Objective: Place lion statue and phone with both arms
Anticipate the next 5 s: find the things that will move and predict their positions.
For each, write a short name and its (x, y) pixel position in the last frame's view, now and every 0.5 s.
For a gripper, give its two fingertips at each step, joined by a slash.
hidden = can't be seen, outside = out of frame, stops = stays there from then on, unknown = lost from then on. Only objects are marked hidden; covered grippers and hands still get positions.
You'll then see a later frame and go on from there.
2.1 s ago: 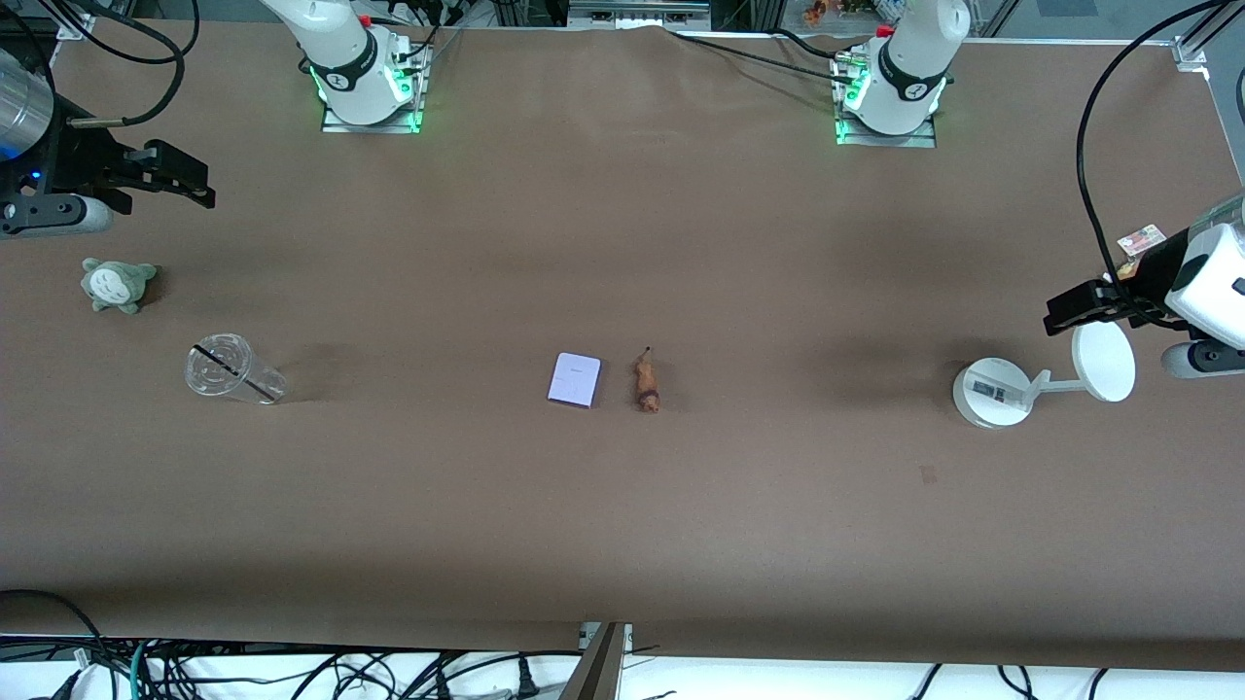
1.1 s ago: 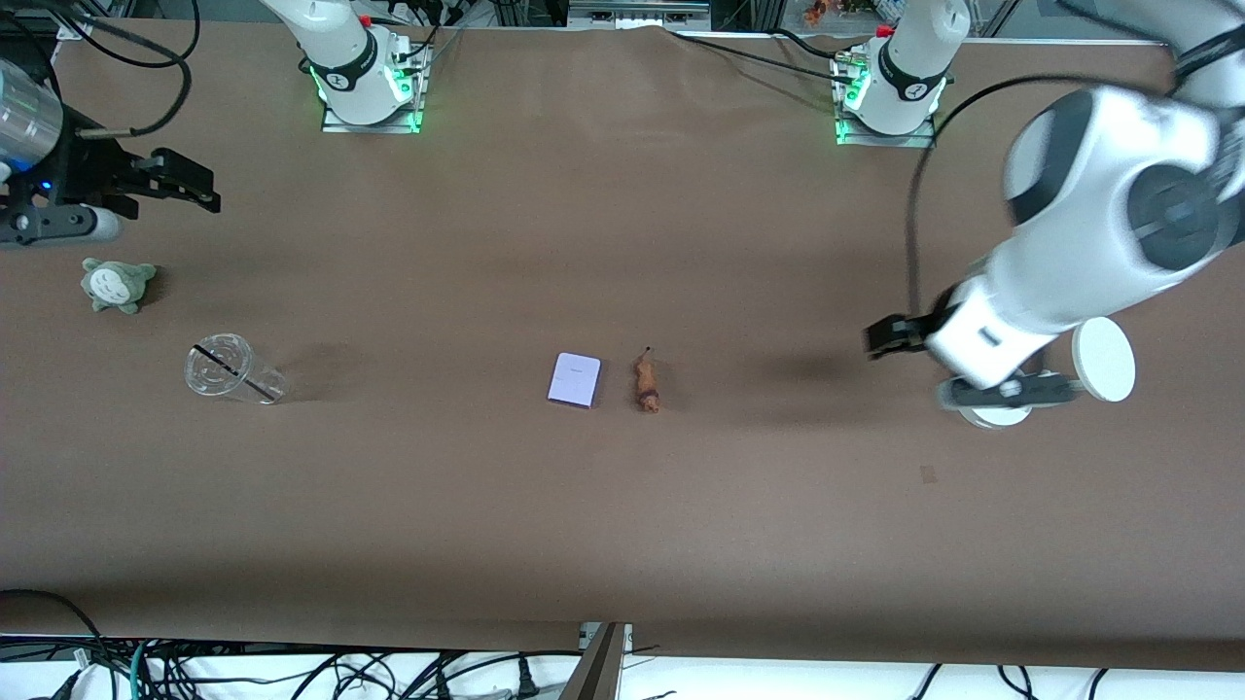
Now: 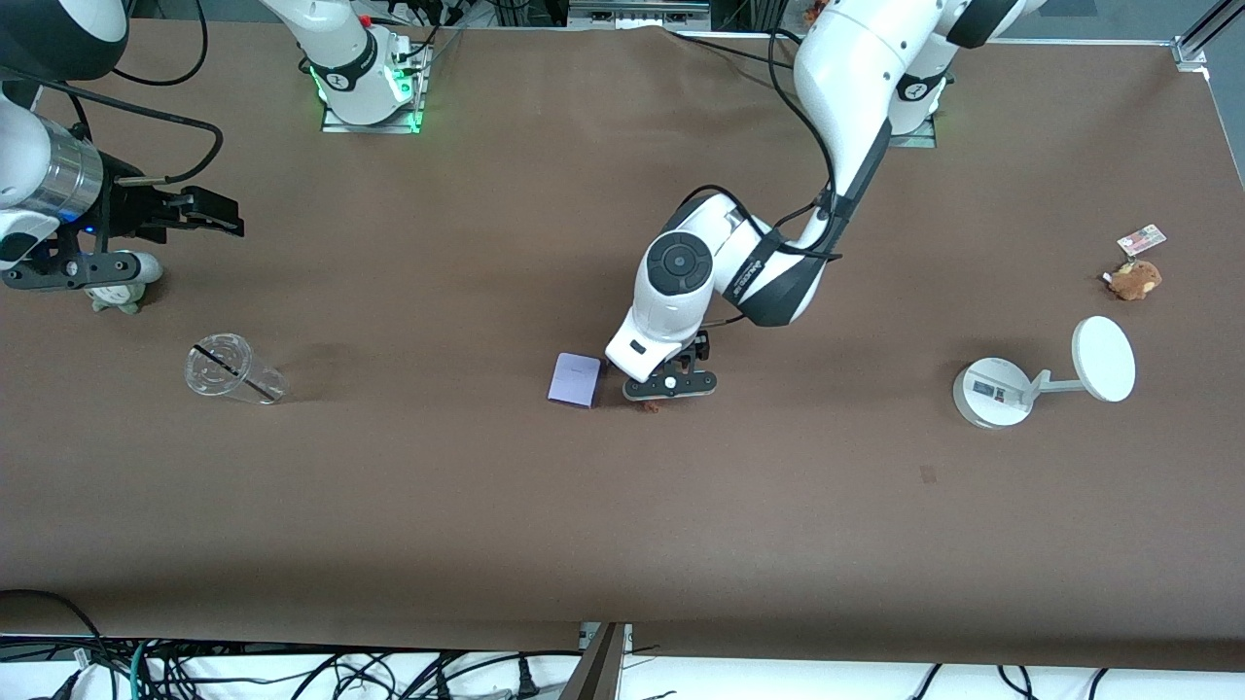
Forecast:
small brown lion statue: (648, 383) hidden hidden hidden hidden hidden hidden hidden (922, 397) stops
robot's left gripper: (626, 366)/(679, 362) (624, 378)/(676, 375) (622, 385)/(669, 382) (637, 389)/(656, 387) (710, 421)/(731, 419) (814, 419)/(836, 418) (867, 397)/(887, 397) (901, 397)/(921, 398) (918, 400)/(938, 401) (910, 402)/(929, 403) (901, 405)/(955, 408)
robot's right gripper: (167, 236)/(237, 230) (162, 236)/(233, 230) (162, 236)/(233, 230) (162, 236)/(233, 230) (162, 236)/(233, 230) (162, 236)/(232, 230) (204, 241)/(275, 244) (349, 289)/(413, 302) (464, 348)/(521, 364) (504, 385)/(556, 401) (529, 391)/(578, 405)

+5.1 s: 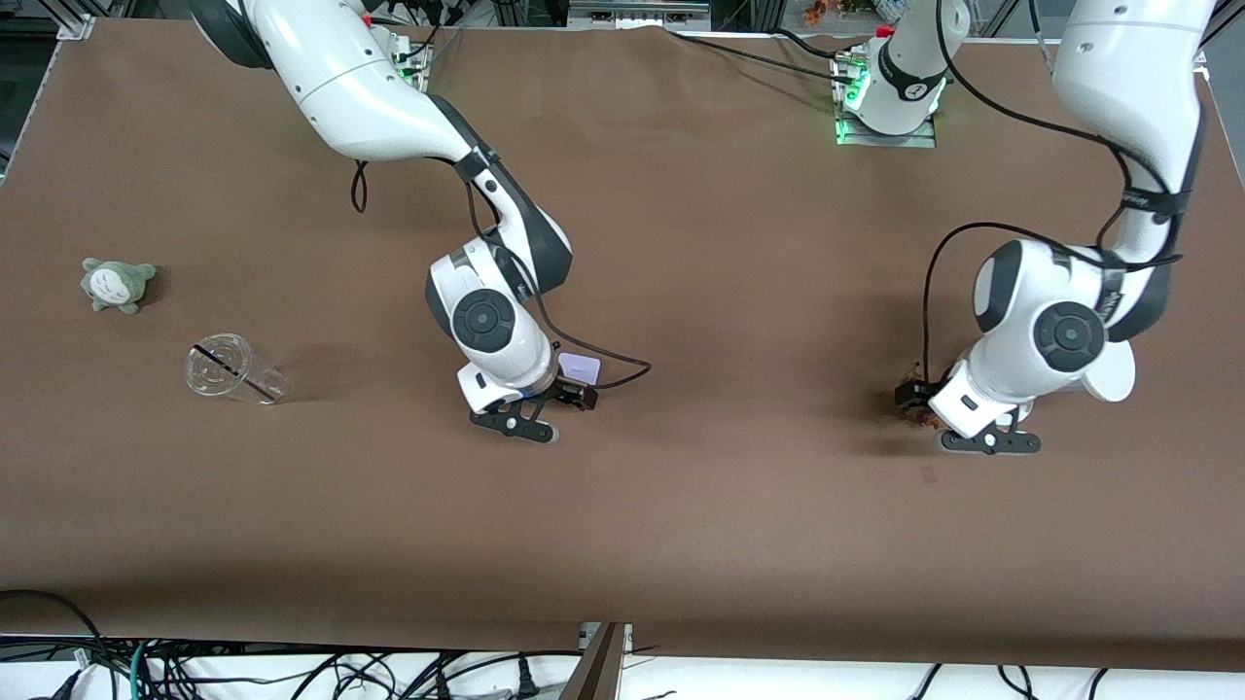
lavender folded phone: (574, 379) (574, 379) (574, 379) (574, 379) (529, 368) (445, 351) (343, 355) (298, 375) (304, 381) (320, 384) (330, 390)
robot's left gripper: (905, 406)/(962, 408) (938, 399)/(1003, 400) (1015, 351)/(1088, 347) (1068, 254)/(1147, 246) (1040, 245)/(1117, 239) (1038, 251)/(1116, 245) (1044, 253)/(1122, 246) stops
robot's right gripper: (531, 391)/(580, 404) (542, 391)/(591, 399) (549, 391)/(598, 398) (550, 392)/(596, 399) (531, 397)/(575, 405) (410, 368)/(464, 370) (285, 378)/(341, 371) (254, 399)/(302, 391) (284, 404)/(330, 397) (298, 405)/(342, 399) (311, 408)/(354, 403)

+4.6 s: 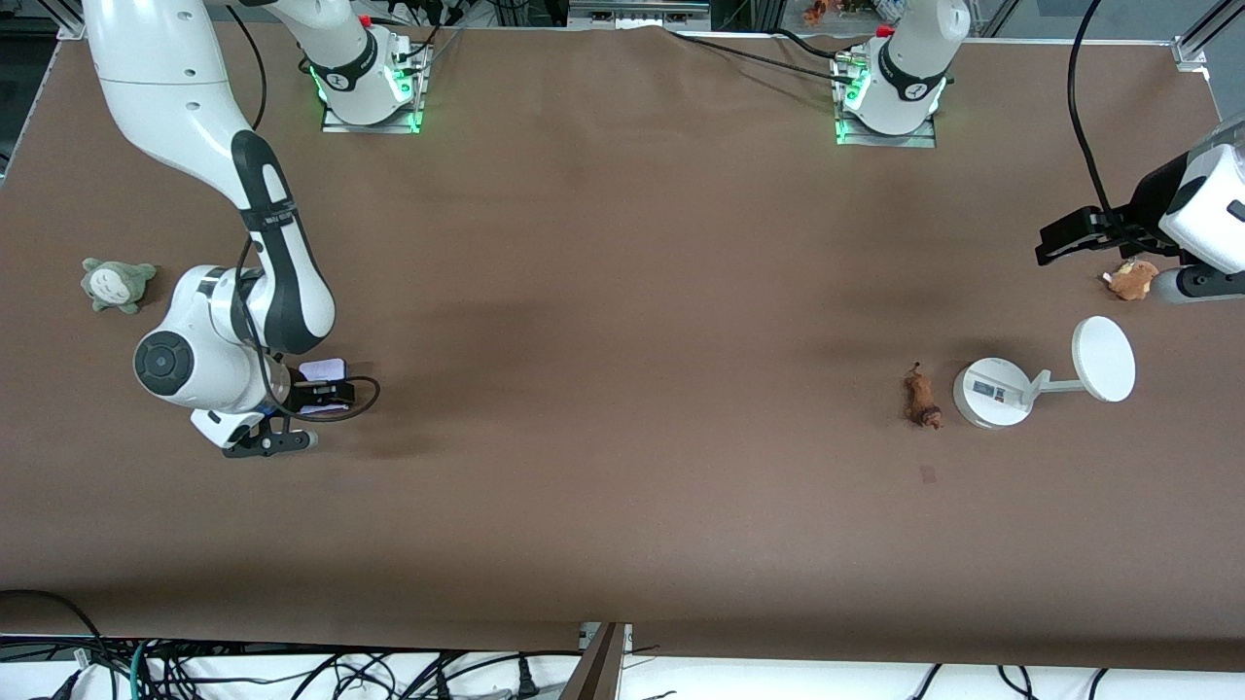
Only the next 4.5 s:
robot's right gripper: (303, 405)/(346, 399) (311, 408)/(355, 403) (305, 410)/(355, 404) (261, 372)/(317, 366) (168, 268)/(238, 265) (172, 264)/(242, 262) (159, 252)/(232, 251) (141, 236)/(213, 237) stops

